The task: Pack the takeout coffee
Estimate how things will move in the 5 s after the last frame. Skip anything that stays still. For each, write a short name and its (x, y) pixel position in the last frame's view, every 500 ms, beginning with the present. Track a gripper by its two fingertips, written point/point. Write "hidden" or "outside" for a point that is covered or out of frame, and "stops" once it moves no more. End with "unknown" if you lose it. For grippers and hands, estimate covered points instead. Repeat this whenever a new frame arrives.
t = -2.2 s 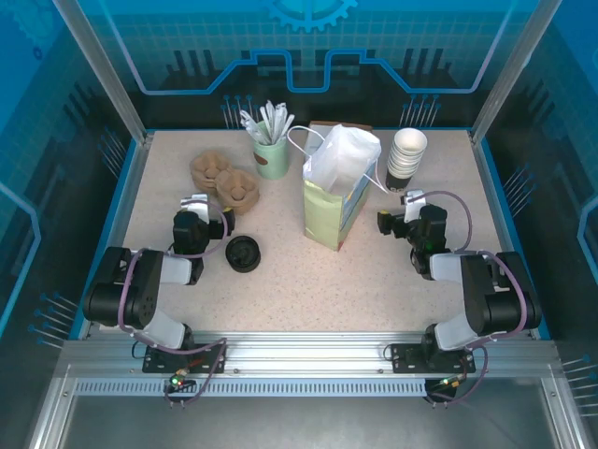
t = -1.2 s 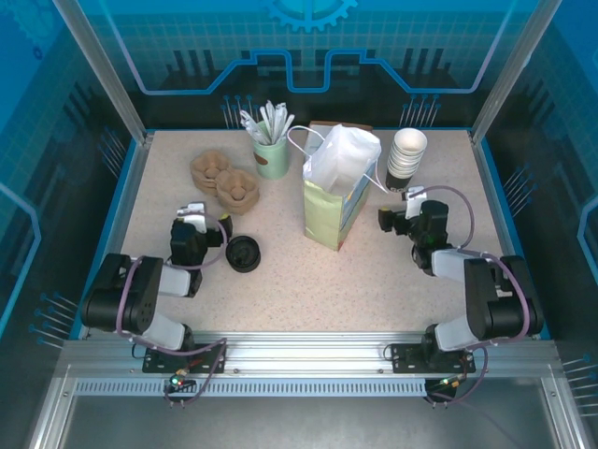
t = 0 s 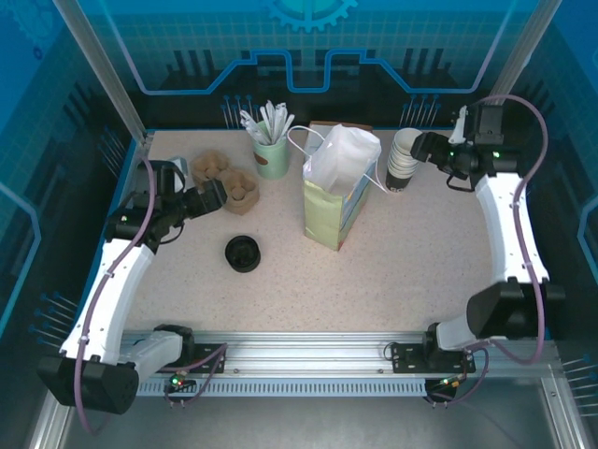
green paper cup: (408, 150) (408, 150) (408, 150) (408, 150) (408, 148) (415, 140) (432, 129) (409, 222) (364, 240) (319, 258) (294, 261)
robot's left gripper: (186, 203)/(219, 192) (196, 209)/(228, 198) (197, 208)/(229, 198) (197, 208)/(229, 198) (197, 208)/(229, 198) (197, 208)/(229, 198) (204, 206)/(237, 198) (215, 226)/(247, 218) (216, 245)/(246, 235) (216, 254)/(243, 244) (222, 253)/(239, 246)
robot's right gripper: (418, 150)/(444, 161) (416, 141)/(436, 149) (416, 140)/(430, 145) (420, 141)/(427, 143) (421, 144)/(424, 144) (429, 131)/(429, 131) (456, 127)/(456, 127) (430, 219)/(430, 219) (372, 252)/(372, 252) (325, 257)/(325, 257) (310, 254)/(310, 254)

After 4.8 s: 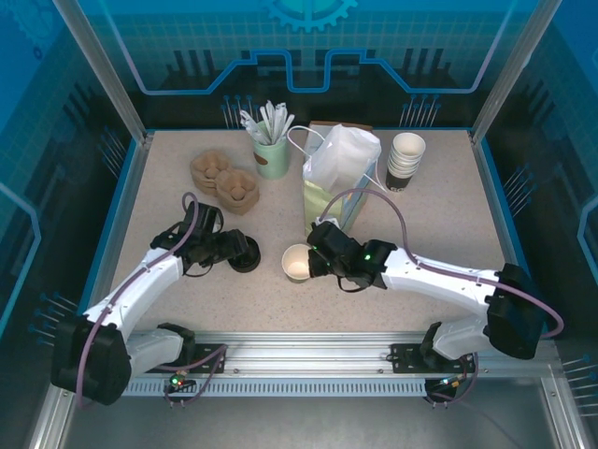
black cup lid: (243, 253) (243, 253) (243, 253) (244, 253) (243, 250) (236, 239) (247, 233) (258, 228) (281, 235) (290, 238) (301, 238)
robot's left gripper: (220, 253)/(241, 245) (223, 253)/(238, 248) (223, 255)/(238, 249) (225, 255)/(236, 251) (224, 253)/(230, 250) (219, 245)/(224, 244) (214, 237)/(218, 235) (233, 224)/(237, 224) (263, 234)/(268, 235) (272, 236)/(276, 237) (278, 235)/(282, 236)
robot's right gripper: (315, 255)/(315, 255) (304, 252)/(307, 252) (302, 251)/(312, 249) (302, 245)/(317, 242) (314, 233)/(330, 231) (322, 230)/(338, 228) (323, 232)/(338, 230) (307, 232)/(323, 228) (293, 240)/(312, 233) (299, 239)/(318, 234) (307, 234)/(317, 232)

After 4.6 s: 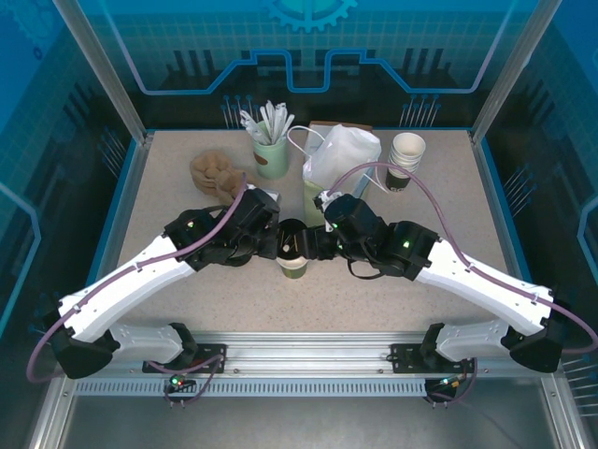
black cup lid: (291, 239) (304, 237) (319, 239) (342, 253) (364, 267) (360, 268) (360, 266) (360, 265) (348, 255) (324, 241) (308, 241)
robot's left gripper: (272, 236)/(277, 237) (279, 234)/(283, 235) (284, 215)/(305, 228) (321, 236)/(327, 267) (348, 257)/(347, 284) (346, 260)/(344, 282) (346, 264)/(344, 276) (350, 266)/(349, 270) (338, 256)/(339, 260) (299, 244)/(301, 246) (277, 235)/(279, 235)
robot's right gripper: (300, 239)/(318, 233) (309, 234)/(315, 232) (339, 233)/(341, 233) (382, 256)/(383, 256) (377, 265)/(378, 265) (373, 266)/(374, 266) (372, 264)/(373, 265) (371, 260)/(380, 263) (378, 252)/(395, 256) (371, 251)/(384, 253) (337, 261)/(350, 262)

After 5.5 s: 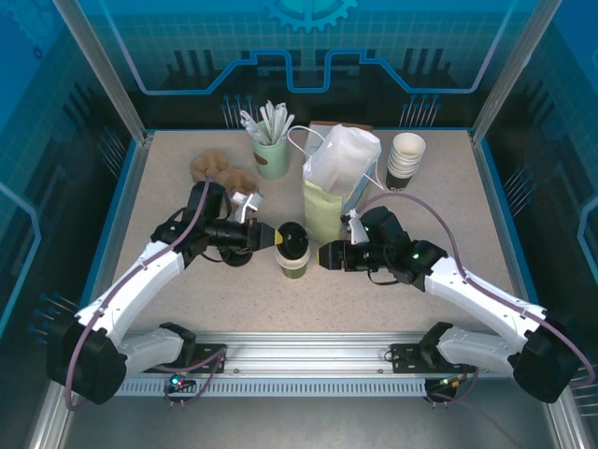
robot's left gripper: (279, 241)/(281, 240) (280, 247)/(282, 246) (279, 249)/(282, 247) (279, 251)/(283, 247) (279, 255)/(283, 251) (273, 255)/(283, 248) (278, 245)/(292, 242) (278, 249)/(292, 247) stops
robot's right gripper: (318, 257)/(331, 258) (312, 255)/(325, 256) (309, 255)/(323, 257) (308, 255)/(322, 258) (306, 256)/(322, 260) (306, 254)/(322, 257) (304, 251)/(319, 254) (302, 250)/(317, 253) stops

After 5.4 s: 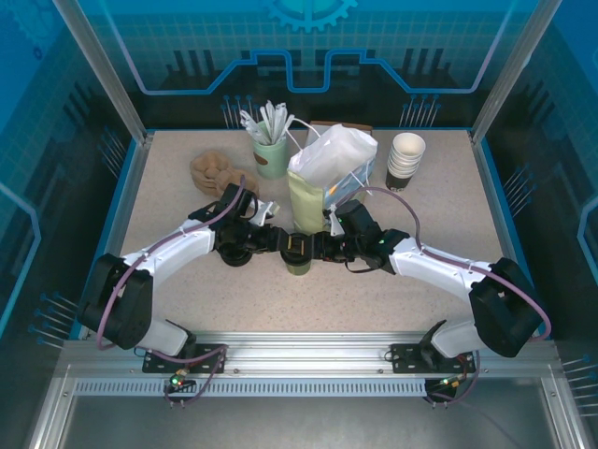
robot's left gripper: (282, 248)/(290, 247) (283, 248)/(291, 247) (284, 247)/(292, 246) (285, 248)/(293, 248) (286, 248)/(294, 248) (288, 248)/(295, 247) (289, 247)/(296, 247) (289, 249)/(299, 248) (290, 244)/(300, 243) (287, 238)/(298, 237) (257, 206)/(269, 202)
robot's right gripper: (304, 249)/(315, 251) (305, 250)/(316, 252) (306, 250)/(317, 252) (309, 250)/(323, 253) (311, 247)/(323, 250) (313, 246)/(322, 249) (313, 246)/(322, 249) (314, 248)/(326, 251) (311, 245)/(325, 249) (312, 241)/(326, 244) (331, 224)/(345, 224)

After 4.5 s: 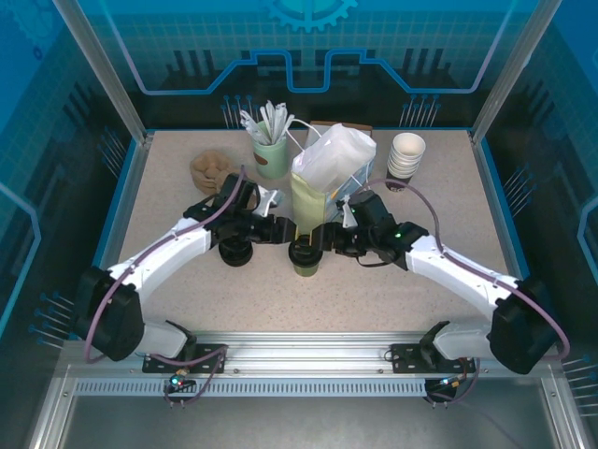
brown pulp cup carrier: (224, 179) (224, 179) (224, 179) (224, 179) (224, 179) (226, 177) (224, 167) (207, 140) (228, 136) (266, 144) (305, 152)
robot's left gripper: (286, 236)/(298, 236) (255, 204)/(267, 200) (219, 197)/(229, 187) (215, 197)/(222, 187) (217, 194)/(224, 185) (221, 190)/(226, 183) (225, 184)/(226, 182) (212, 160)/(213, 159) (222, 141)/(224, 140) (271, 163)/(272, 164) (288, 172)/(289, 173)
robot's right gripper: (312, 240)/(327, 244) (333, 223)/(347, 223) (349, 213)/(362, 213) (344, 214)/(357, 213) (345, 213)/(358, 212) (345, 212)/(358, 212) (346, 212)/(359, 212) (347, 208)/(360, 208) (348, 191)/(359, 187) (340, 181)/(348, 173) (338, 185)/(343, 177)

